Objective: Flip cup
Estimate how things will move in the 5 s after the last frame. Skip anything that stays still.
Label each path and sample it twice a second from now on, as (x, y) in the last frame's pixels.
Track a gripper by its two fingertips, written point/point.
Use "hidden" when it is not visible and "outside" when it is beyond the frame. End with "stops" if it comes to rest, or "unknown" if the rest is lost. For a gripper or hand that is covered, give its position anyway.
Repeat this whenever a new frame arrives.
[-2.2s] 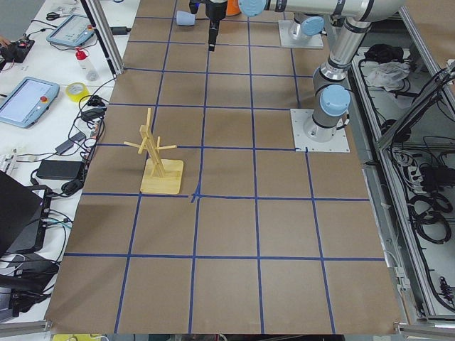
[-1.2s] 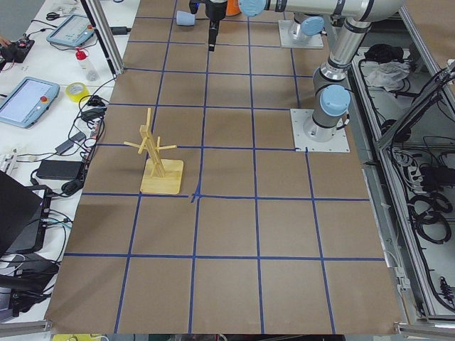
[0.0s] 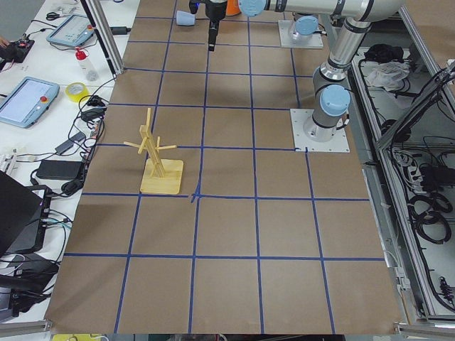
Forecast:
light blue cup: (186, 18) (186, 18) (186, 18) (186, 18) (183, 17) (180, 15) (178, 28) (183, 44) (190, 61) (197, 77) (198, 80)
left gripper: outside outside (189, 21)/(188, 14) (188, 24)/(187, 16) (184, 24)/(185, 15) (181, 23)/(181, 15) (181, 36)/(180, 27) (187, 49)/(183, 42) (196, 63)/(187, 58) (204, 76)/(191, 75) (205, 78)/(191, 77)
right gripper: (211, 51)/(213, 44) (211, 51)/(213, 44) (211, 51)/(213, 44) (211, 51)/(213, 44) (211, 51)/(213, 44) (211, 51)/(213, 44) (211, 51)/(213, 44) (210, 52)/(211, 45) (208, 52)/(210, 45) (206, 53)/(208, 46) (200, 65)/(202, 57)

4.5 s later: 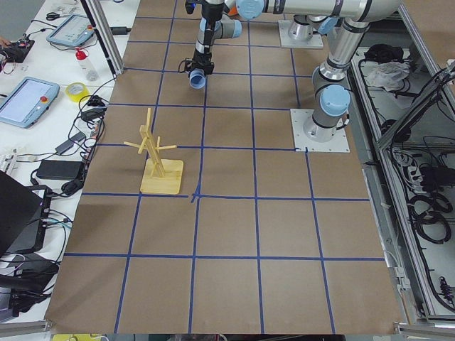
light blue cup: (198, 79) (198, 81) (198, 82) hidden hidden hidden hidden hidden hidden (170, 95) (169, 113)
left gripper: (205, 77)/(191, 76) (205, 79)/(191, 77) (205, 80)/(191, 78) (202, 64)/(187, 61) (198, 32)/(180, 26) outside outside outside outside outside outside
right gripper: (206, 53)/(208, 46) (200, 66)/(202, 58) (193, 78)/(196, 70) (191, 87)/(193, 78) (192, 93)/(194, 83) (190, 89)/(192, 83) (188, 86)/(189, 82) (182, 88)/(183, 85) (176, 91)/(177, 87) (170, 96)/(172, 92) (168, 109)/(171, 104)

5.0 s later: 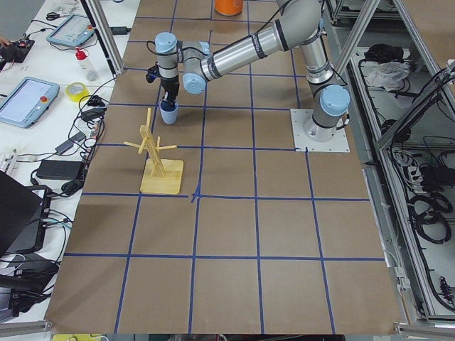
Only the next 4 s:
right gripper: (168, 109)/(171, 104) (168, 110)/(173, 102) (172, 102)/(179, 91) (185, 75)/(192, 64) (199, 62)/(204, 52) (212, 54)/(214, 47) (204, 47)/(205, 40) (206, 49)/(207, 42) (210, 51)/(210, 44)

